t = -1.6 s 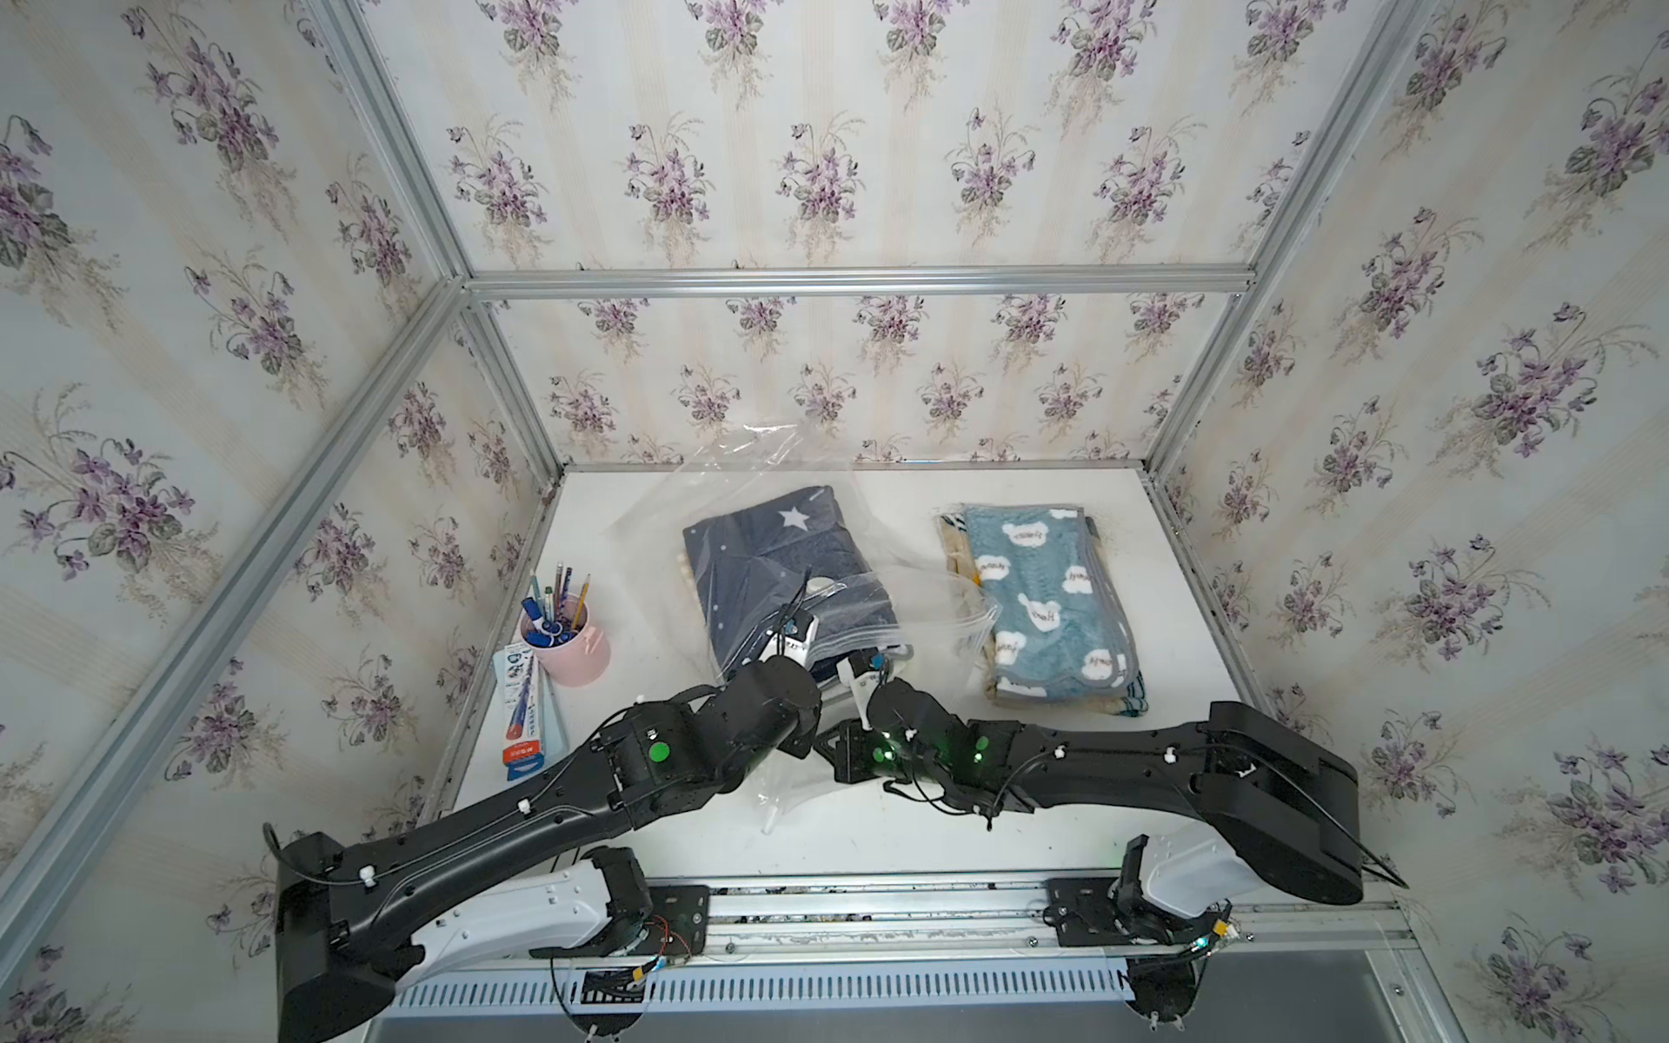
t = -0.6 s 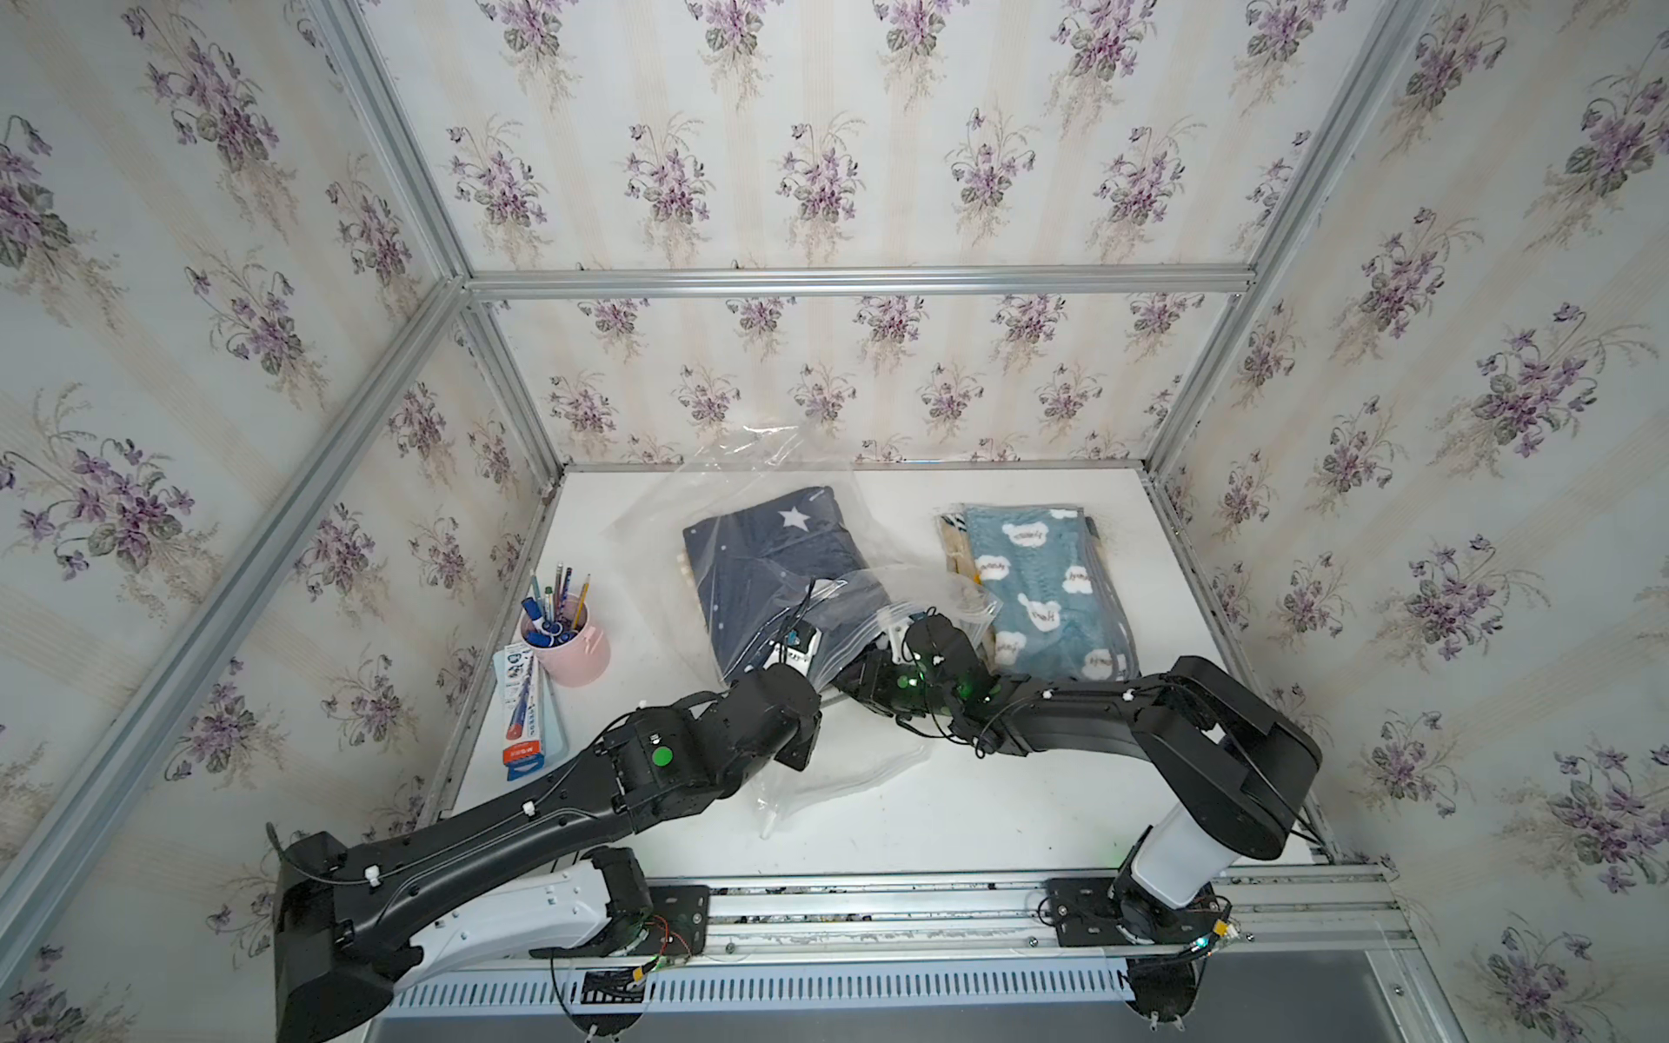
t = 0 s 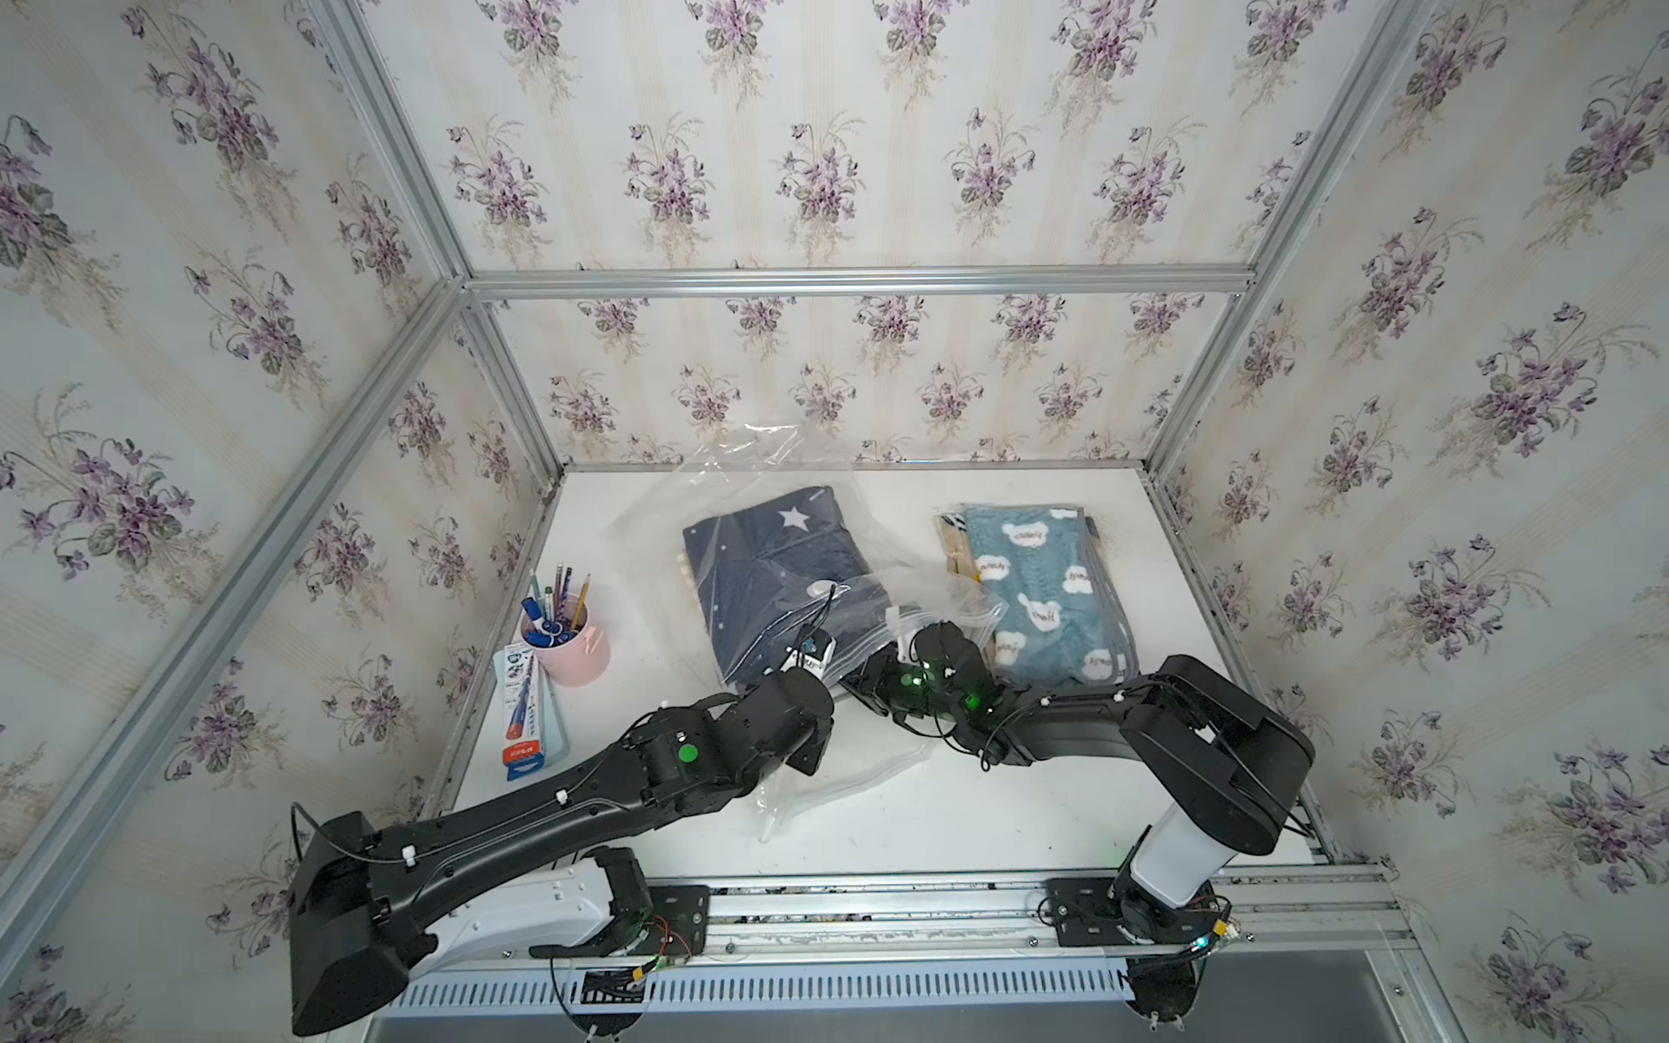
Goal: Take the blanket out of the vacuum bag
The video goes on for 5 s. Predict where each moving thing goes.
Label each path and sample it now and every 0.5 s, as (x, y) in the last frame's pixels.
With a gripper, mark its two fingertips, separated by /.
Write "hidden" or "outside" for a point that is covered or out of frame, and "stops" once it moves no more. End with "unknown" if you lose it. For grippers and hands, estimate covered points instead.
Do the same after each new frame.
robot's right gripper: (828, 667)/(837, 676) (821, 663)/(830, 675) (816, 664)/(828, 680) (806, 661)/(817, 678) (798, 630)/(804, 640) (806, 649)/(818, 666) (802, 647)/(814, 666) (797, 645)/(808, 664) (793, 640)/(806, 658) (784, 612)/(796, 630) (795, 625)/(812, 652)

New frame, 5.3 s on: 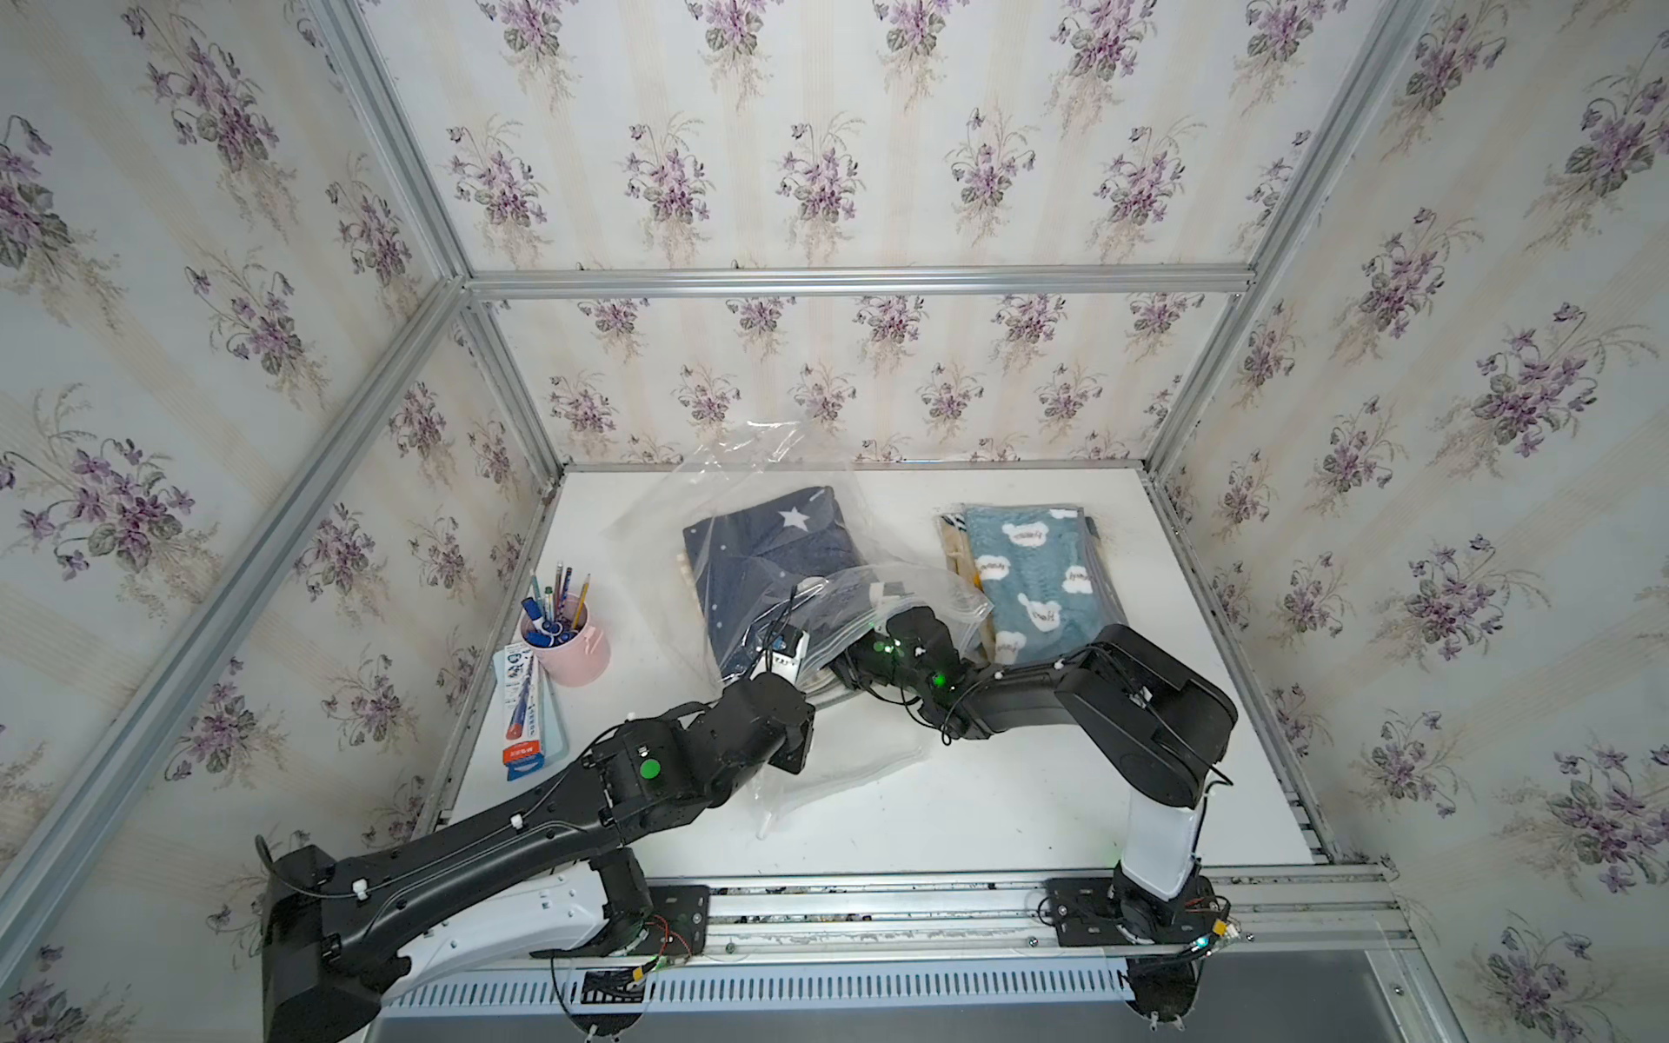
navy blanket with white stars: (782, 581) (784, 581) (784, 581) (783, 580) (785, 581) (787, 586) (793, 601) (799, 617) (811, 638) (841, 661) (861, 670)
robot's right gripper: (802, 616)/(816, 646) (809, 632)/(822, 662) (793, 615)/(805, 641) (796, 620)/(806, 642) (806, 619)/(815, 642) (808, 616)/(808, 618) (805, 605)/(805, 607) (815, 647)/(815, 648) (844, 695)/(845, 697) (877, 682)/(878, 683) (885, 679)/(886, 680)

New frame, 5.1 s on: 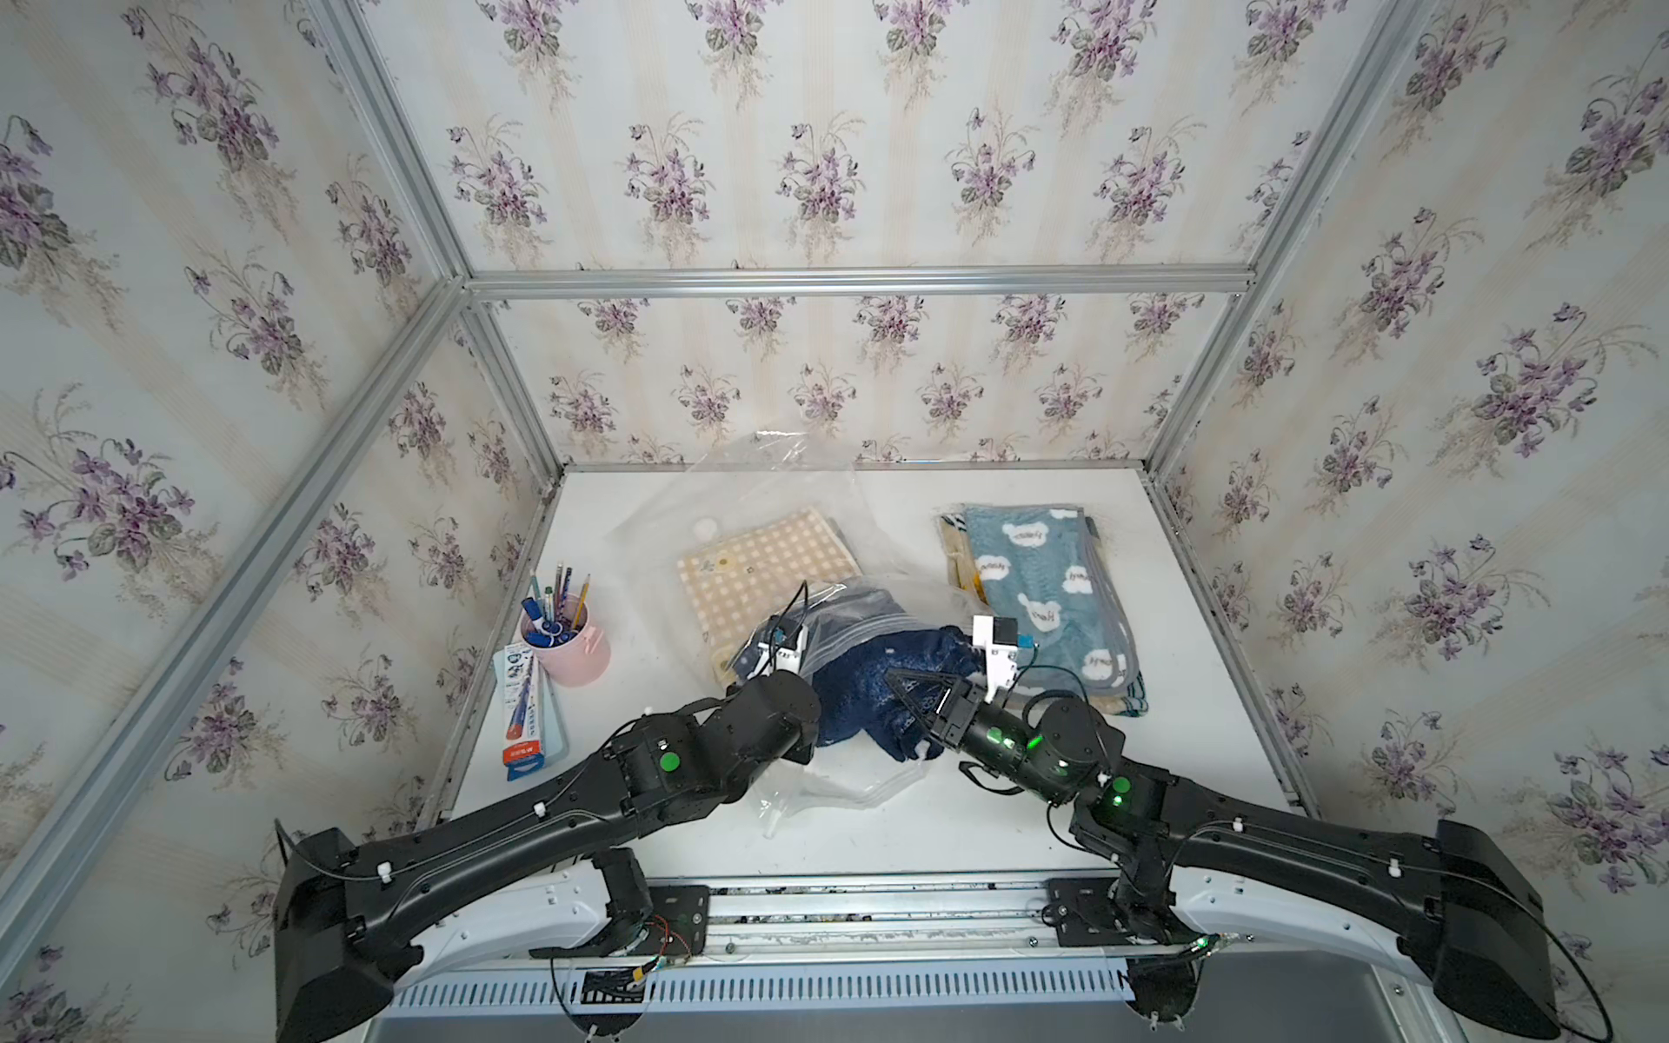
navy blanket with white stars: (863, 670) (897, 654) (910, 571) (962, 501) (1068, 465) (1075, 501) (1069, 479) (1055, 529) (1040, 579) stops
robot's right gripper: (887, 673)/(888, 673) (886, 628)/(886, 629) (903, 511)/(904, 511) (998, 399)/(998, 400) (1090, 412)/(1090, 414) (1088, 460)/(1088, 461) (1083, 501)/(1083, 503) (1059, 611)/(1059, 613) (1062, 610)/(1072, 643) (1062, 651)/(1075, 675) (1026, 682)/(1036, 694)

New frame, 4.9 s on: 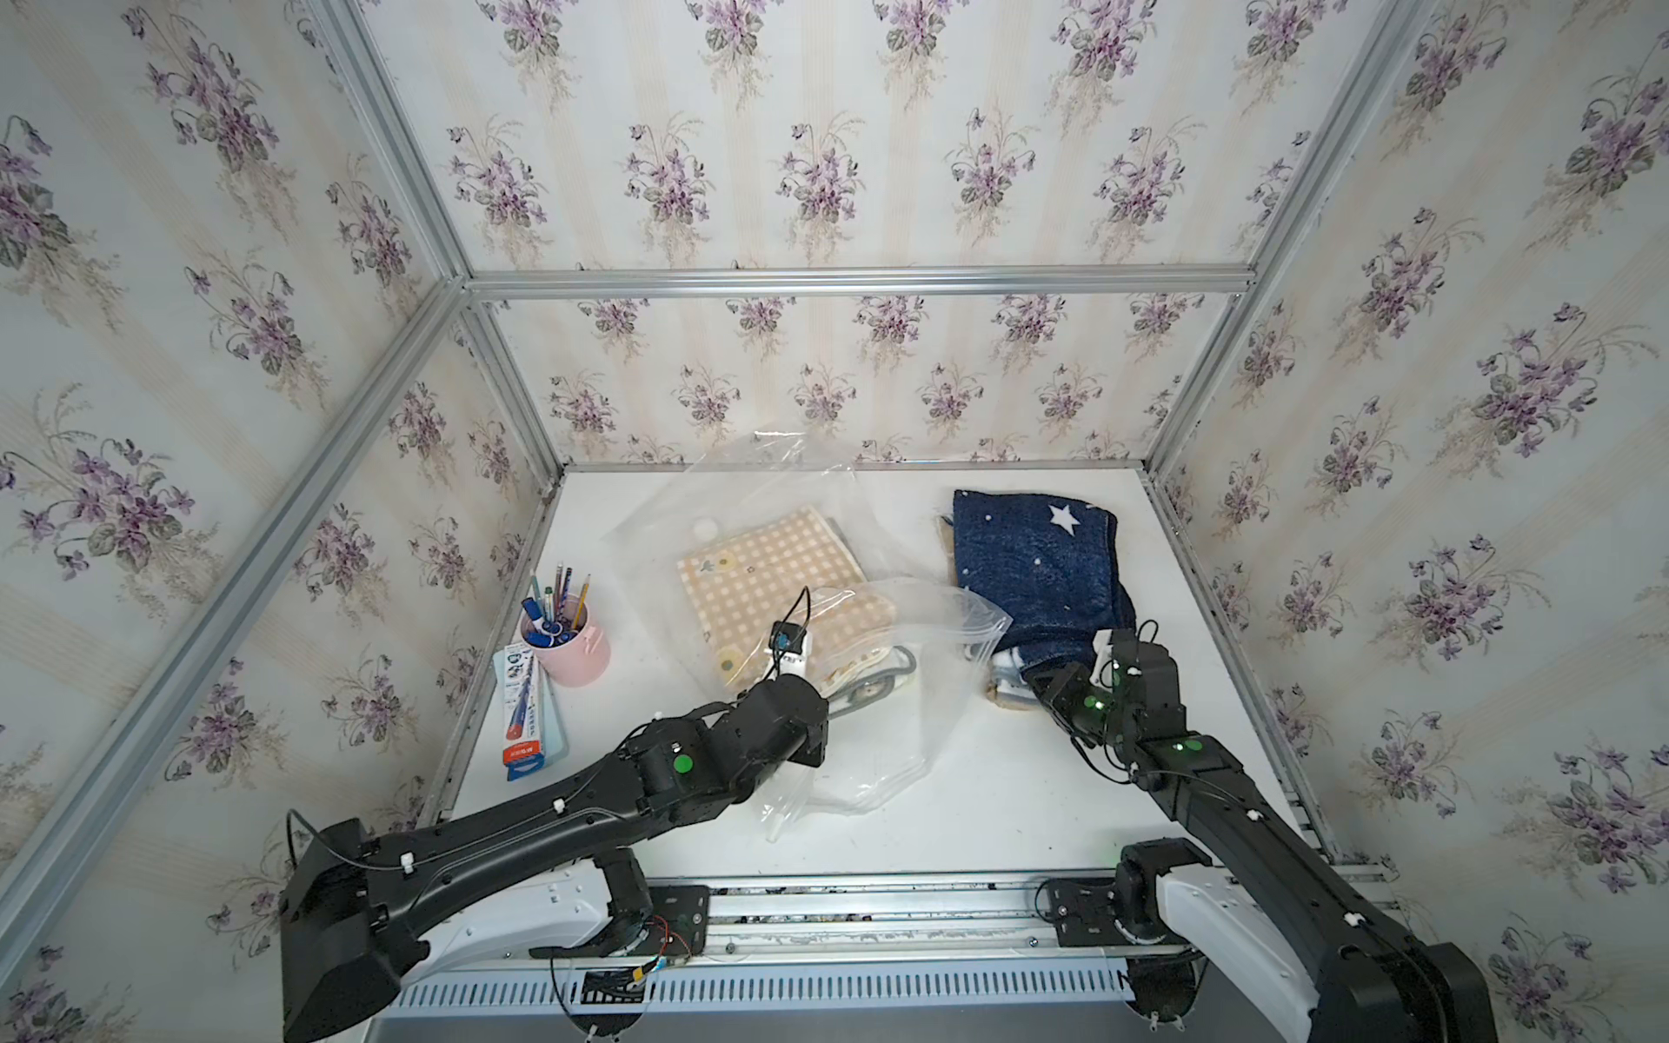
robot's right gripper: (1027, 675)/(1037, 687) (1032, 666)/(1046, 681) (1018, 661)/(1021, 664) (1012, 622)/(1013, 622) (1018, 645)/(1032, 659) (1079, 590)/(1101, 610) (1078, 634)/(1101, 658) (1083, 634)/(1085, 635) (1115, 606)/(1116, 607) (1123, 589)/(1125, 591) (1124, 663)/(1126, 667)

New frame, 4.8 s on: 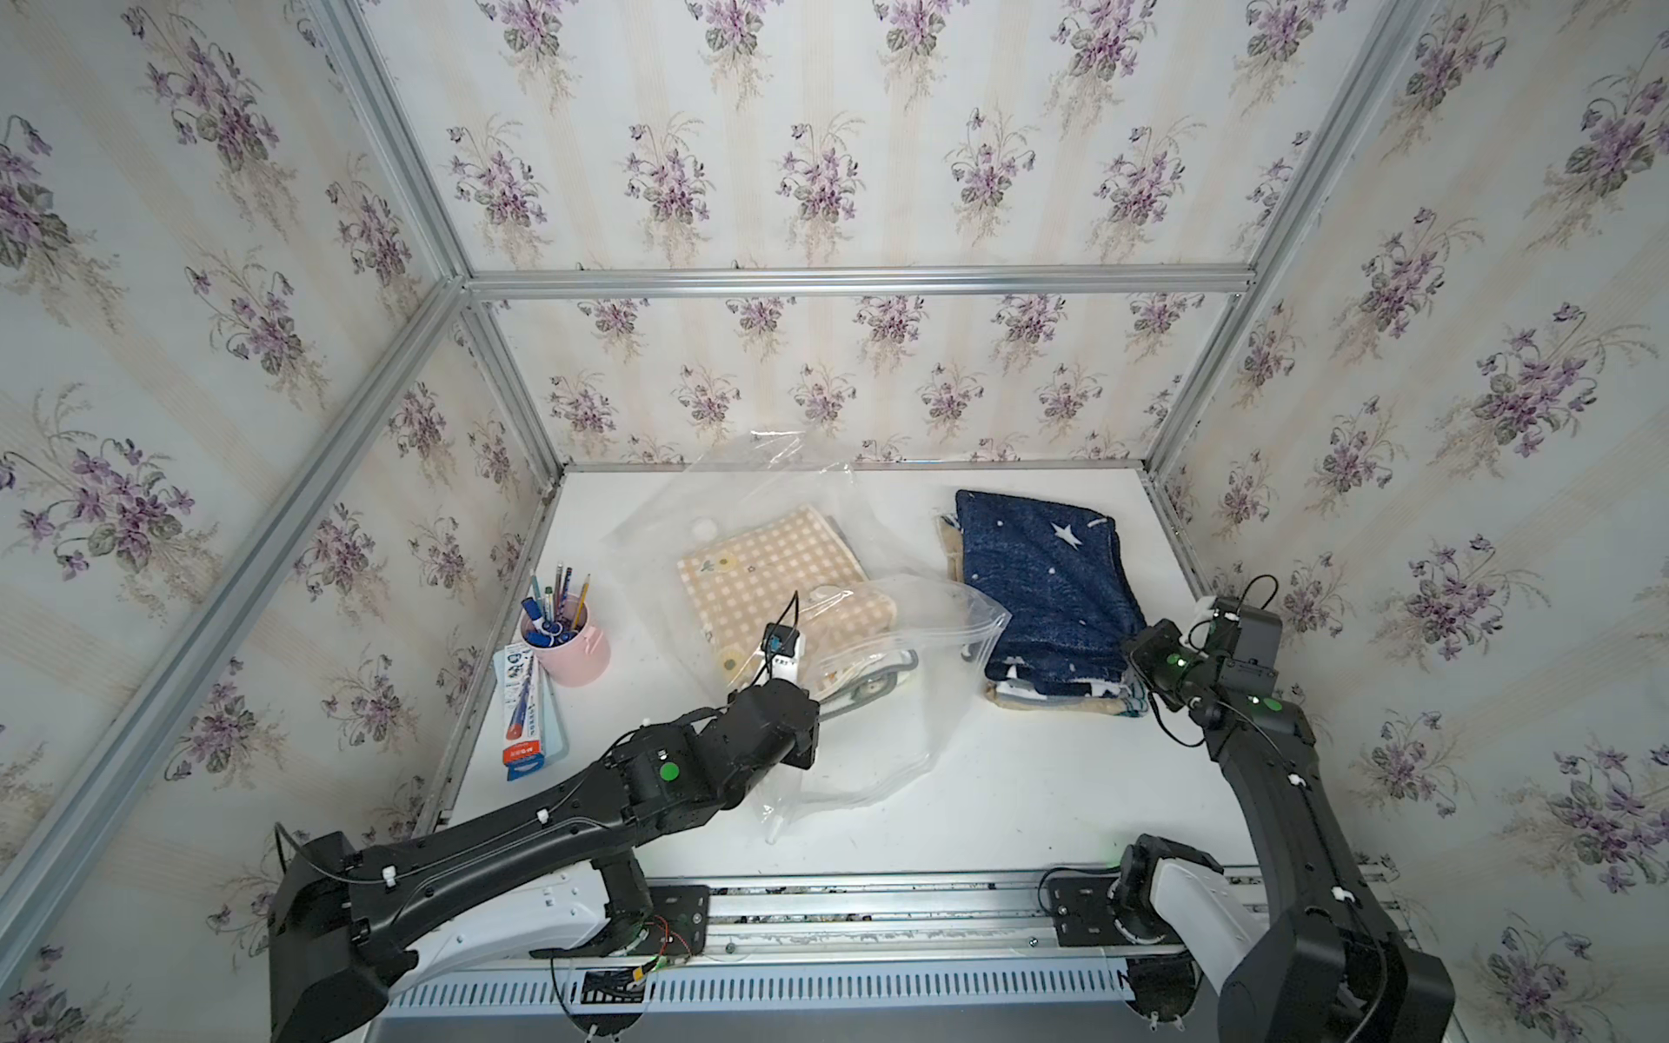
robot's left gripper: (805, 695)/(807, 695) (800, 696)/(804, 697) (803, 691)/(805, 692) (788, 694)/(790, 695) (784, 690)/(786, 690) (774, 688)/(776, 689) (773, 684)/(775, 685) (778, 681)/(781, 681) (769, 676)/(772, 677) (779, 685)/(781, 686) (784, 692)/(786, 693)
robot's right gripper: (1125, 639)/(1126, 641) (1128, 630)/(1141, 649) (1083, 612)/(1099, 627) (1013, 639)/(1028, 650) (993, 613)/(1008, 623) (928, 686)/(937, 687) (880, 769)/(888, 767) (828, 726)/(836, 725) (842, 679)/(851, 681) (841, 661)/(851, 666) (836, 682)/(844, 689)

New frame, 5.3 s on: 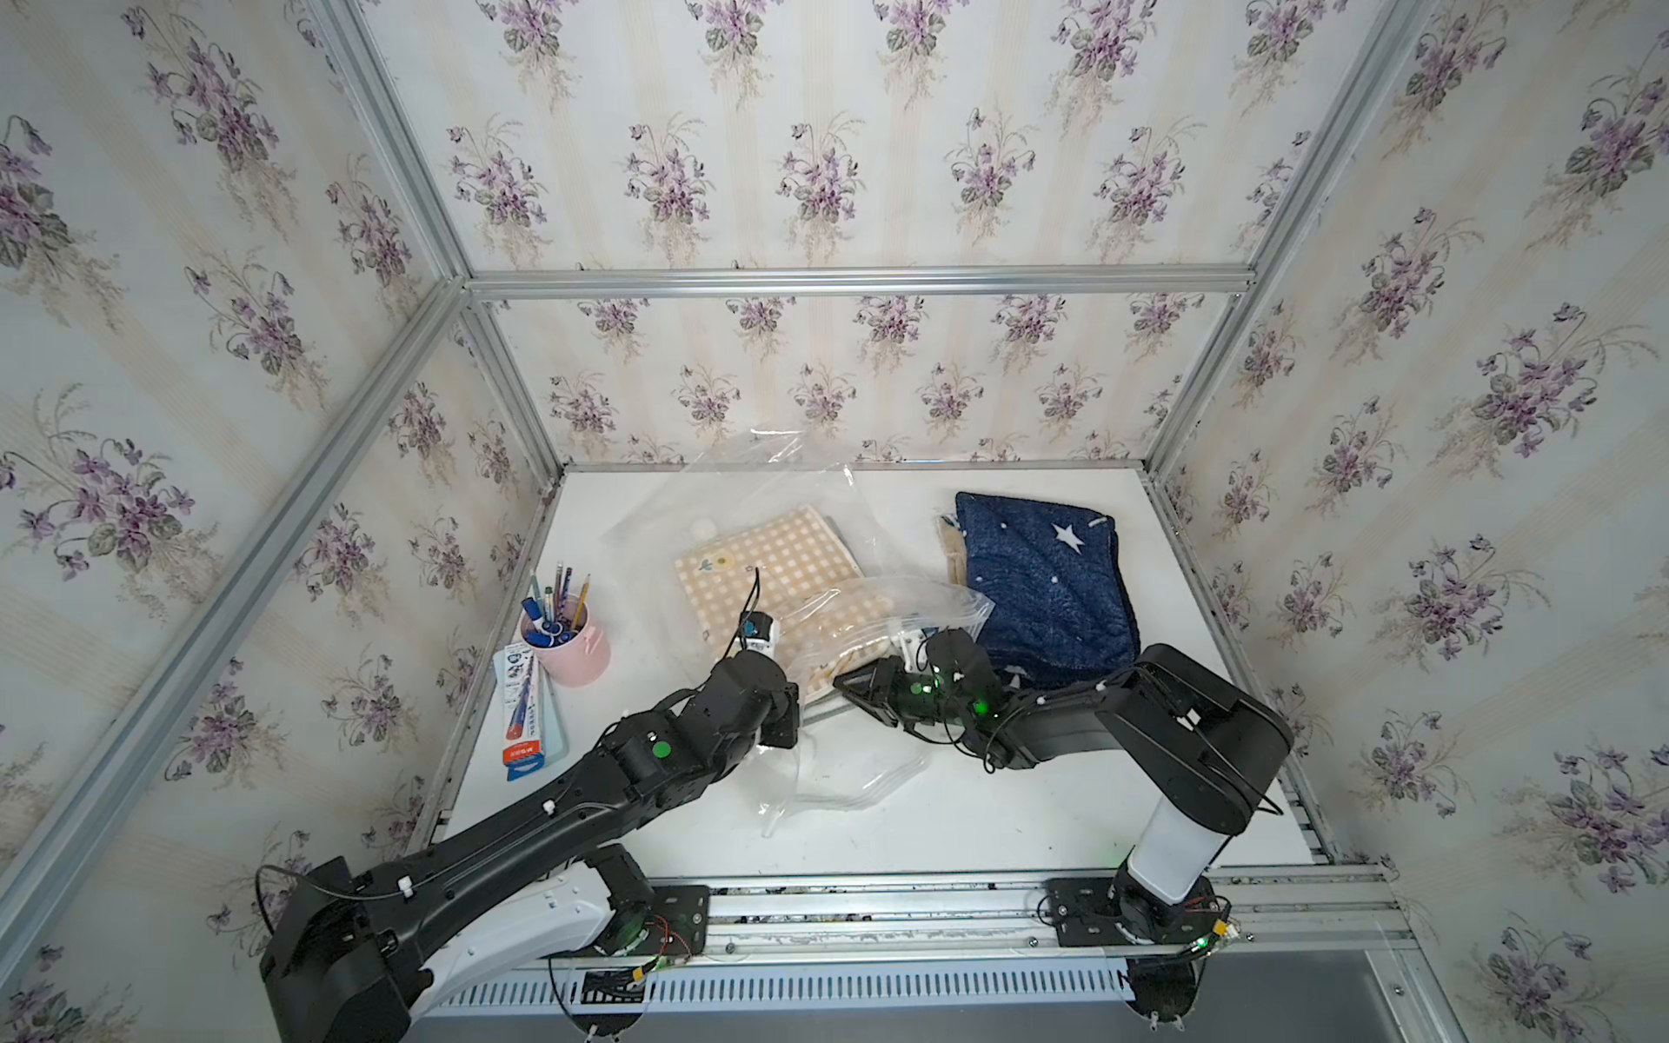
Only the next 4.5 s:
robot's right gripper: (835, 682)/(844, 692) (837, 680)/(845, 691) (823, 669)/(835, 683) (814, 651)/(819, 657) (817, 665)/(826, 675) (811, 663)/(820, 674) (797, 636)/(803, 642) (804, 653)/(816, 668) (801, 650)/(810, 667) (802, 646)/(802, 648)

